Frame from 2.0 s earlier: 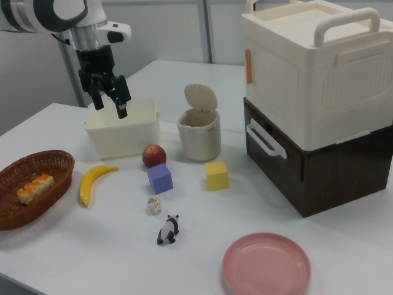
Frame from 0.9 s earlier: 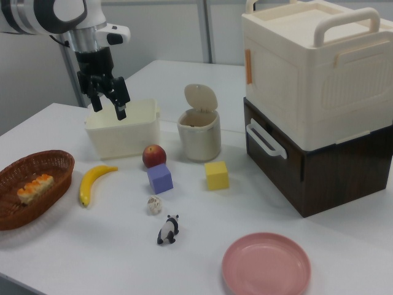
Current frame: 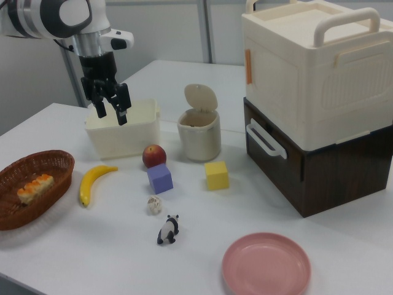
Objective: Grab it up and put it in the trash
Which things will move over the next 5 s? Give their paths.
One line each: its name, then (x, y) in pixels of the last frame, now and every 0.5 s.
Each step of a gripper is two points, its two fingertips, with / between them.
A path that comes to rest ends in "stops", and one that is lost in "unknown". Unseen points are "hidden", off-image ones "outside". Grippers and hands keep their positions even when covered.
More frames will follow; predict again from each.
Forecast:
crumpled white paper ball: (155, 205) (155, 205) (155, 205) (155, 205) (155, 205) (155, 205) (155, 205) (157, 202) (160, 199) (165, 182) (172, 157)
gripper: (124, 125)/(104, 118) (129, 127)/(108, 120) (163, 156)/(141, 148) (163, 183)/(141, 177) (163, 196)/(140, 192) (166, 200)/(143, 197) (167, 205)/(144, 202) (164, 208)/(153, 207) (164, 205)/(156, 204) (169, 185)/(164, 185) (178, 160)/(173, 159)

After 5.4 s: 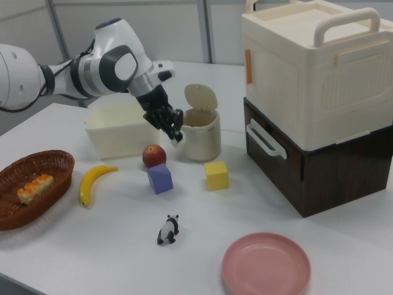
crumpled white paper ball: (177, 140) (186, 122) (193, 107) (196, 109) (198, 110) hidden hidden hidden hidden hidden hidden
gripper: (181, 140)/(175, 140) (188, 116)/(182, 116) (195, 106)/(190, 106) (200, 106)/(194, 107) (202, 112)/(194, 113) (206, 111)/(184, 113) (196, 100)/(176, 99) (149, 101)/(130, 96) (124, 117)/(102, 111) (125, 124)/(102, 114) (127, 130)/(104, 120)

